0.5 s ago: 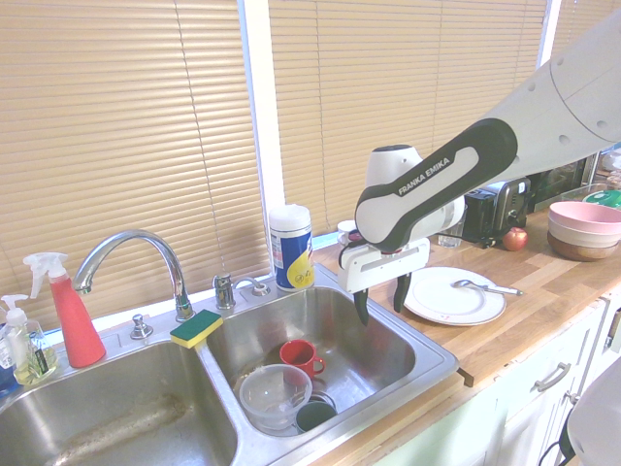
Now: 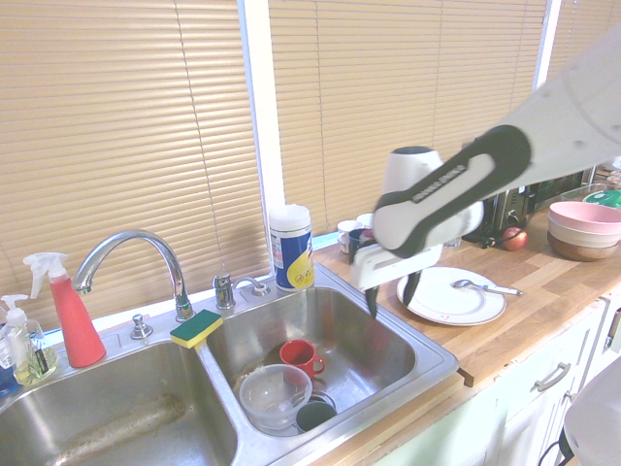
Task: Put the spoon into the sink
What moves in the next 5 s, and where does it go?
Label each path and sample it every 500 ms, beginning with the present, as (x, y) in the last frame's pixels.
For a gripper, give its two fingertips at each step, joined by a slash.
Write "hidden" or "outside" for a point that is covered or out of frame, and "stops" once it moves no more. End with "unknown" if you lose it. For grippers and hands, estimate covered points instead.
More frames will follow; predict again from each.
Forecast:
metal spoon: (486, 287) (486, 287) (486, 287) (486, 287) (486, 287) (486, 287) (485, 288) (483, 289) (470, 286) (430, 275) (378, 296)
robot gripper: (374, 318)/(405, 307) (410, 308)/(438, 296) (447, 297)/(471, 284) (481, 287)/(501, 274) (480, 290)/(497, 279) (479, 294)/(493, 284) (479, 295)/(488, 288) (479, 293)/(483, 290) (467, 290)/(470, 287) (426, 279)/(430, 276) (374, 299)/(378, 296)

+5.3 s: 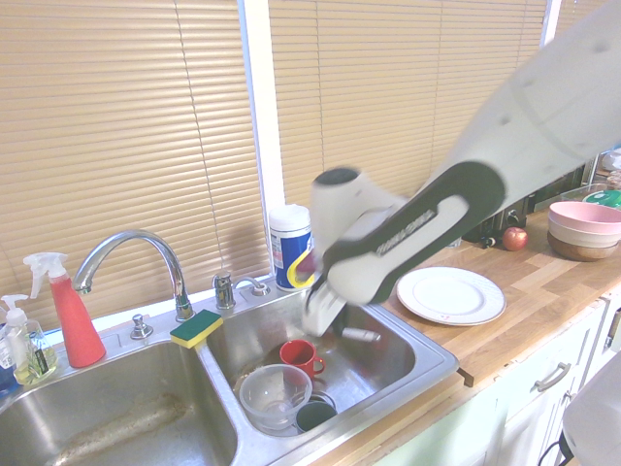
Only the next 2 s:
metal spoon: (341, 331) (313, 371) (312, 381) (315, 390) (326, 405)
clear plastic container: (276, 396) (276, 397) (281, 392) (285, 389) (289, 392)
robot gripper: (337, 335)/(341, 331) (311, 375)/(315, 371) (311, 384)/(315, 380) (311, 391)/(317, 385) (307, 392)/(319, 381)

